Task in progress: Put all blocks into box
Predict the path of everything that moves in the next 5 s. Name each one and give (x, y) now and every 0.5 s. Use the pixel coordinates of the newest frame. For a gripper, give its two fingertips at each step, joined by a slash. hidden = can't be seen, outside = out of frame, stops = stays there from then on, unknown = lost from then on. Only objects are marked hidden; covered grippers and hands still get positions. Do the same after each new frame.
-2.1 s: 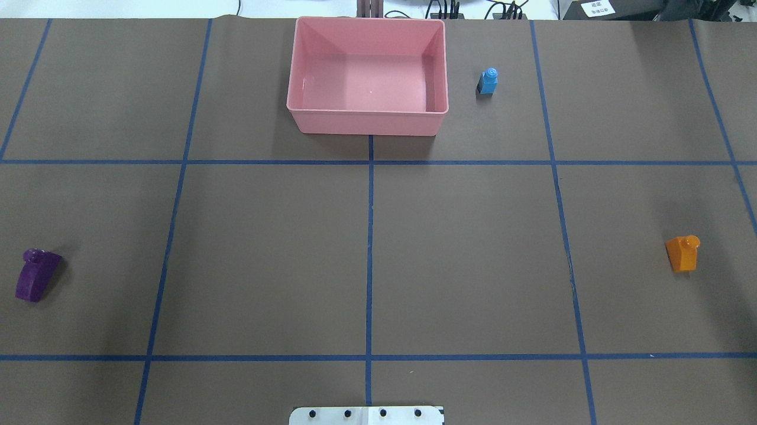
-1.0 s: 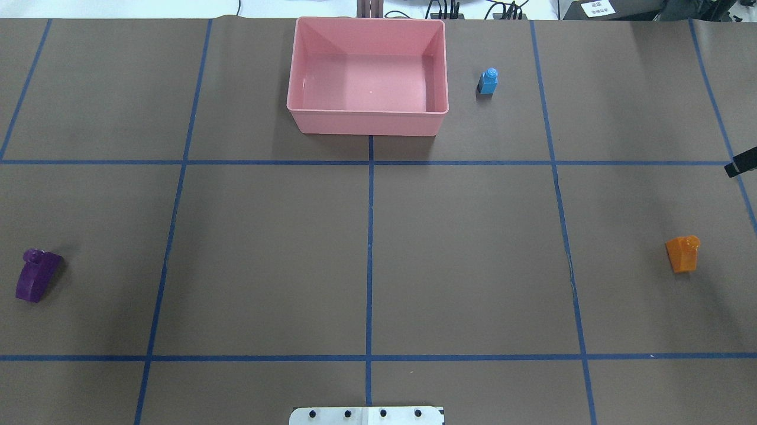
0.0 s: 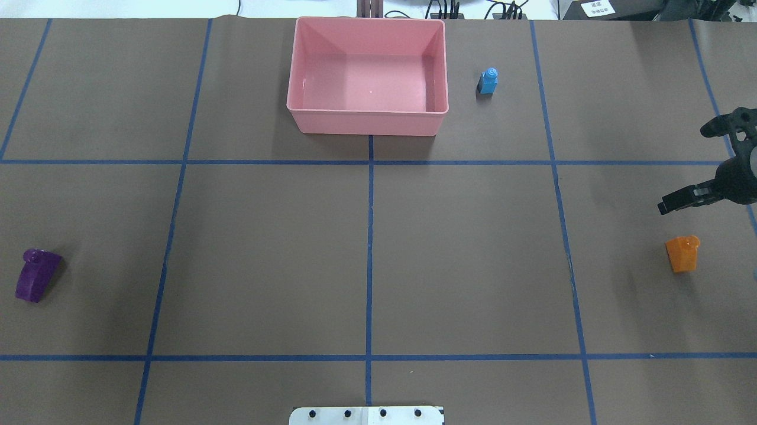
orange block: (683, 253) (683, 253) (682, 254) (681, 256) (668, 248) (625, 215) (556, 161) (474, 99) (415, 71) (387, 91) (387, 91)
robot's right gripper: (659, 216)/(700, 208) (660, 236)/(699, 230) (659, 245)/(697, 239) (654, 253)/(683, 247) (665, 259)/(679, 256) (613, 213)/(628, 211) (522, 143)/(538, 141) (442, 88)/(458, 88) (403, 61)/(419, 61) (383, 55)/(415, 57) (394, 46)/(439, 48)

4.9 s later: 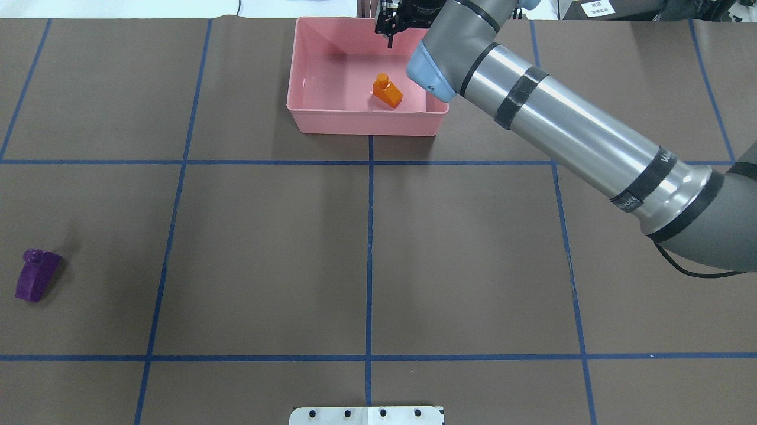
purple block: (38, 275) (38, 275) (38, 275) (38, 275) (38, 275) (41, 274) (80, 231) (127, 173) (280, 50) (335, 86) (345, 87)
robot's left gripper: outside outside/(20, 192) (10, 219)/(49, 229) (25, 246)/(51, 255) (31, 256)/(54, 264) (38, 257)/(52, 262) (78, 209)/(93, 212) (170, 103)/(187, 102) (277, 25)/(294, 20) (311, 28)/(335, 20) (250, 22)/(299, 19)
robot's right gripper: (386, 44)/(430, 48) (457, 57)/(503, 54) (513, 62)/(558, 57) (520, 67)/(565, 61) (521, 68)/(566, 62) (523, 69)/(567, 64) (530, 76)/(574, 69) (533, 68)/(577, 62) (533, 64)/(571, 58) (528, 65)/(566, 60) (505, 60)/(544, 58)

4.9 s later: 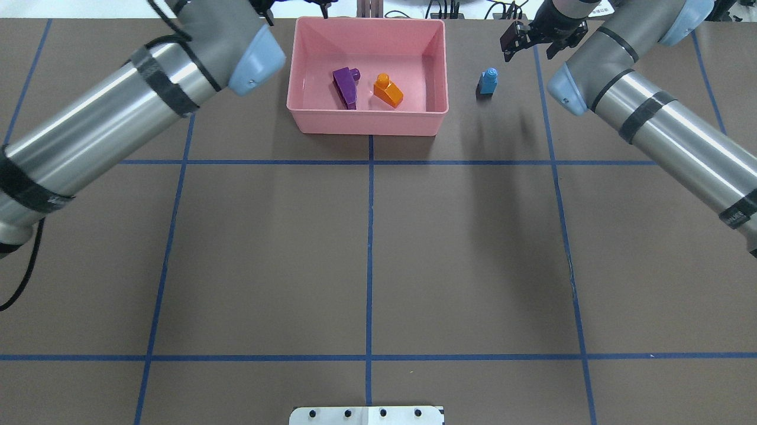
small blue block: (487, 81) (487, 81) (487, 81) (489, 81) (489, 57) (486, 5) hidden hidden (423, 64) stops
robot's left gripper: (272, 21)/(320, 15) (107, 57)/(153, 64) (60, 82)/(106, 93) (58, 84)/(104, 95) (57, 87)/(102, 97) (52, 93)/(97, 104) (48, 97)/(94, 107) (31, 115)/(78, 125) outside/(25, 180) outside outside
robot's right gripper: (511, 61)/(550, 59) (485, 65)/(523, 64) (476, 78)/(510, 77) (476, 87)/(501, 86) (489, 68)/(504, 68) outside/(486, 3) (404, 10)/(421, 15) (394, 18)/(440, 25) (452, 43)/(501, 44) (533, 102)/(583, 97) (605, 154)/(657, 146)

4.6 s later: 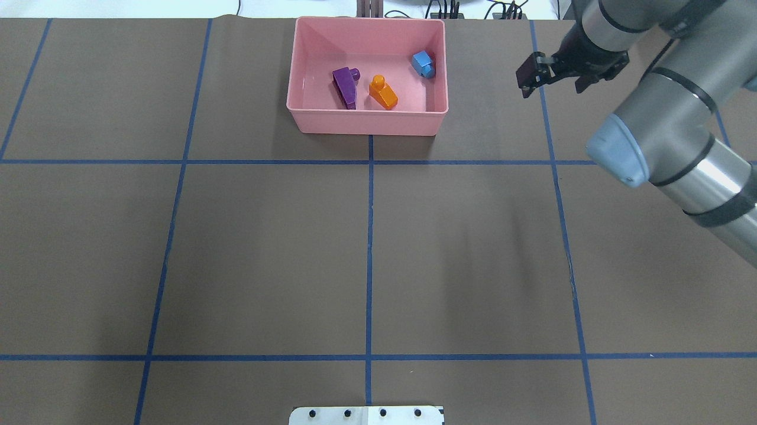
long blue block: hidden hidden hidden hidden hidden hidden hidden hidden hidden (31, 422) (86, 388)
robot's left gripper: outside outside outside outside outside outside outside outside outside outside (73, 396)/(89, 405)
robot's right gripper: (550, 115)/(600, 110) (629, 167)/(682, 157) (724, 206)/outside outside outside outside outside outside outside outside outside

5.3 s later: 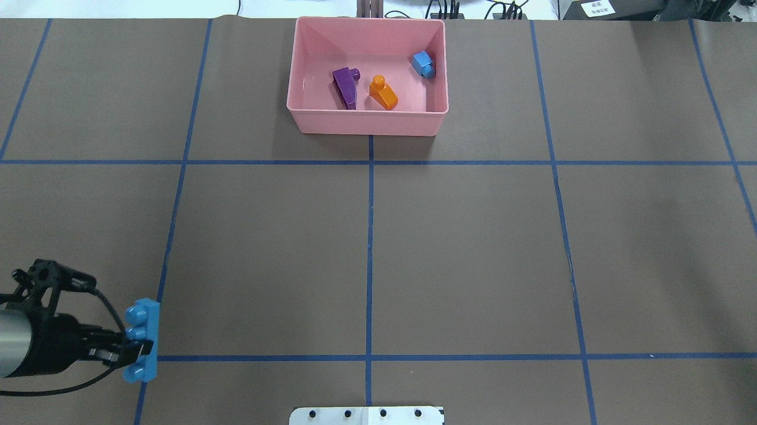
long blue block: (142, 340) (228, 242) (296, 151) (317, 79) (323, 43) (315, 67) (311, 81) stops
robot's left gripper: (133, 343)/(148, 349) (227, 255)/(244, 257) (294, 142)/(312, 140) (318, 51)/(336, 46) (313, 25)/(330, 21) (298, 32)/(338, 22) (235, 63)/(279, 55) (113, 135)/(157, 145) outside/(11, 160) outside outside

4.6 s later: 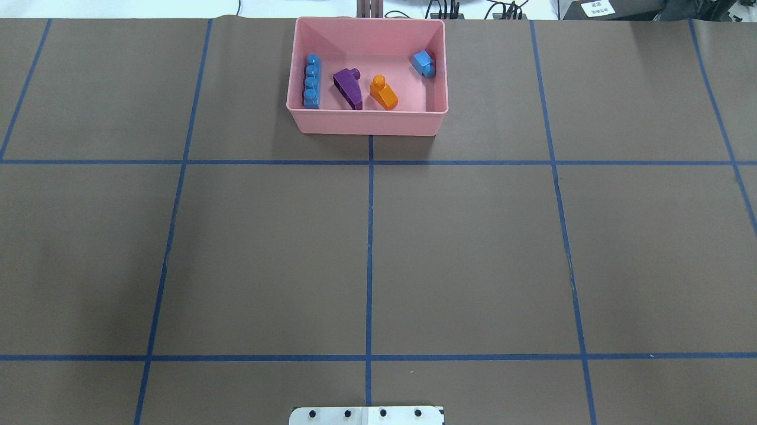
robot's right gripper: outside outside outside outside outside outside outside outside outside (754, 96)/outside (594, 57)/(613, 59)

